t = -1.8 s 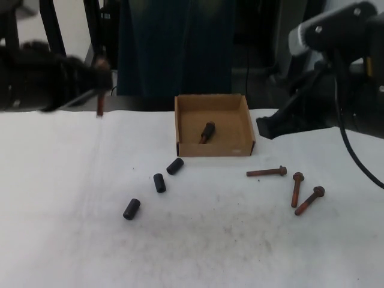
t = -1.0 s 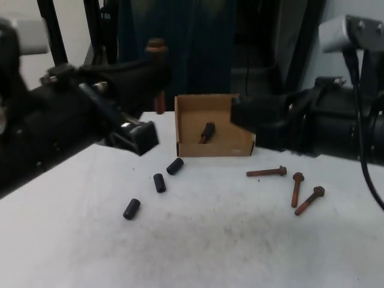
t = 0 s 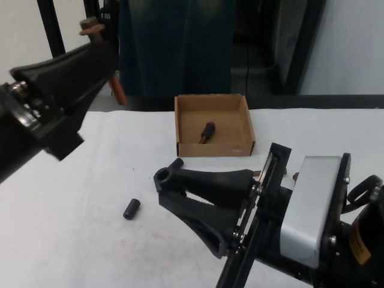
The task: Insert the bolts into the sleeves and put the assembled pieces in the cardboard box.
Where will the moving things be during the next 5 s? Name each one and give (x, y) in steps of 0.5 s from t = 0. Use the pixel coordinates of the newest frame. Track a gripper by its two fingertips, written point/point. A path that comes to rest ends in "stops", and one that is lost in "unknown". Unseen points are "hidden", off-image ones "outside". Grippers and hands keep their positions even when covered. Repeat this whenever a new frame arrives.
rusty bolt: (106, 62) (117, 91) (128, 120) (133, 132) (132, 130) (131, 127) (134, 130) (136, 134) (136, 135) (137, 136) (138, 138)
black sleeve: (166, 182) (167, 180) (168, 178) (165, 179) (154, 185) (150, 195) (159, 184) (160, 180) (150, 189) (152, 185) (153, 181)
robot's left gripper: (97, 54)/(103, 55) (116, 104)/(120, 106) (131, 120)/(137, 125) (130, 122)/(136, 127) (129, 121)/(135, 125) (129, 118)/(134, 122) (131, 120)/(136, 124) (133, 124)/(139, 129) (133, 125)/(139, 129) (134, 125)/(139, 129) (136, 129)/(141, 133)
robot's right gripper: (164, 194)/(176, 175) (164, 193)/(176, 176) (164, 193)/(176, 177) (161, 193)/(174, 177) (150, 199)/(163, 182) (147, 207)/(160, 191) (154, 196)/(168, 181) (154, 192)/(168, 177) (147, 199)/(161, 182) (150, 196)/(163, 179) (151, 192)/(165, 175)

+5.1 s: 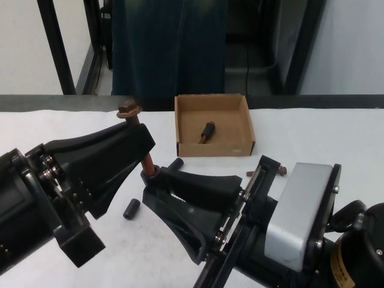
rusty bolt: (139, 138) (142, 144) (141, 151) (121, 163) (137, 192) (153, 209) stops
black sleeve: (154, 181) (154, 175) (156, 170) (163, 171) (167, 165) hidden hidden hidden hidden hidden hidden
robot's left gripper: (137, 131)/(142, 135) (141, 140)/(146, 143) (142, 141)/(157, 152) (123, 118)/(150, 137) (90, 110)/(115, 120) (110, 165)/(137, 180) (144, 178)/(167, 196) (146, 185)/(161, 207) (138, 200)/(148, 224) (147, 190)/(155, 212) (152, 196)/(162, 217)
robot's right gripper: (151, 192)/(165, 175) (153, 184)/(168, 169) (152, 174)/(167, 160) (156, 181)/(172, 168) (160, 173)/(176, 161) (193, 158)/(210, 149) (289, 105)/(306, 100) (373, 127)/outside (380, 128)/outside stops

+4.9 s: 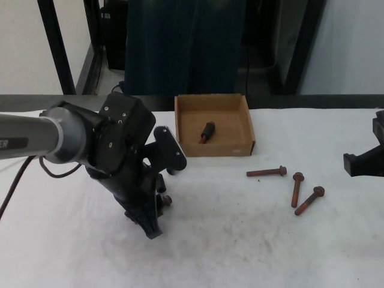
rusty bolt: (153, 209) (154, 211) (160, 206) (174, 112) (153, 93) (118, 101) (112, 107) (131, 121) (136, 129) stops
black sleeve: hidden hidden hidden (290, 116) (235, 149) (164, 187) (149, 187) (146, 185) (146, 181) (147, 178) (150, 175)
robot's left gripper: (151, 194)/(160, 216) (160, 207)/(168, 222) (167, 203)/(170, 208) (176, 73)/(183, 76) (143, 95)/(150, 98) (109, 83)/(115, 86) (103, 87)/(108, 87) (126, 106)/(130, 108) (133, 117)/(138, 121) stops
robot's right gripper: (381, 128)/outside (381, 128)/outside (375, 129)/outside (313, 114)/(326, 111) (206, 160)/(215, 152) (158, 198)/(170, 186) (148, 193)/(164, 181) (140, 196)/(156, 183) (141, 193)/(157, 179) (141, 189)/(158, 176) (148, 183)/(165, 169)

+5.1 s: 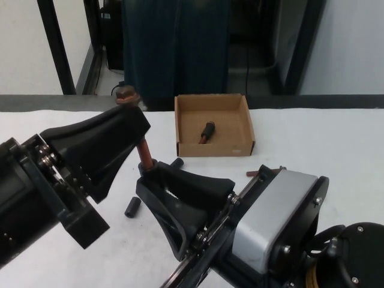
rusty bolt: (137, 130) (145, 138) (154, 152) (161, 164) (167, 173) hidden hidden (225, 103) (218, 125) hidden hidden
black sleeve: (151, 175) (155, 173) (158, 173) (161, 172) (166, 169) hidden hidden hidden hidden hidden hidden
robot's left gripper: (136, 119)/(141, 122) (145, 129)/(152, 135) (152, 143)/(159, 150) (149, 151)/(156, 159) (133, 140)/(161, 169) (67, 110)/(96, 127) (78, 210)/(79, 210) (71, 266)/(72, 266) (72, 270)/(73, 271) (74, 269)/(75, 269) (77, 219)/(88, 222)
robot's right gripper: (148, 183)/(165, 169) (152, 178)/(169, 165) (151, 182)/(168, 169) (153, 180)/(170, 168) (160, 166)/(177, 155) (179, 182)/(195, 172) (205, 106)/(219, 99) (223, 109)/(233, 104) (211, 123)/(221, 118) (202, 131)/(229, 116) (186, 91)/(224, 66)

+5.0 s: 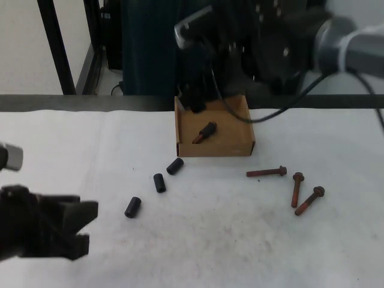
robot's left gripper: (77, 219)/(88, 222) (89, 198)/(109, 203) (123, 205)/(140, 214) (126, 196)/(142, 208) (129, 191)/(145, 202) (126, 206)/(142, 217) (133, 207)/(143, 213) (140, 154)/(152, 160) (156, 106)/(171, 112) (158, 99)/(172, 104) (158, 98)/(172, 104)
robot's right gripper: (186, 91)/(224, 66) (207, 54)/(252, 17) (357, 9)/outside outside outside outside outside outside (318, 119)/(370, 108) (295, 181)/(345, 192) (285, 198)/(331, 211)

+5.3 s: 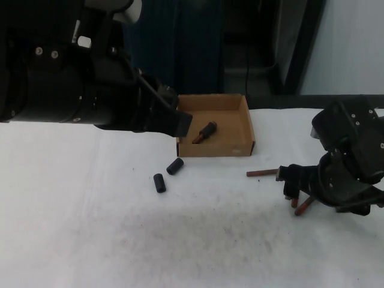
rusty bolt: (310, 201) (310, 201) (310, 201) (310, 201) (310, 201) (305, 175) (298, 142) (286, 91) (244, 41) (188, 65) (170, 113)
robot's left gripper: (158, 97)/(172, 104) (158, 97)/(172, 104) (158, 97)/(172, 104) (158, 97)/(172, 104) (158, 97)/(172, 104) (158, 97)/(172, 104) (157, 100)/(172, 106) (162, 49)/(177, 57) (118, 9)/(136, 16) (99, 39)/(118, 43) (63, 21)/(81, 16)
robot's right gripper: (290, 196)/(337, 206) (311, 193)/(344, 199) (320, 194)/(337, 199) (308, 192)/(323, 201) (307, 196)/(322, 205) (314, 201)/(320, 204) (296, 166)/(303, 168) (289, 67)/(297, 69) outside (166, 68)/(174, 63) (171, 150)/(178, 144)

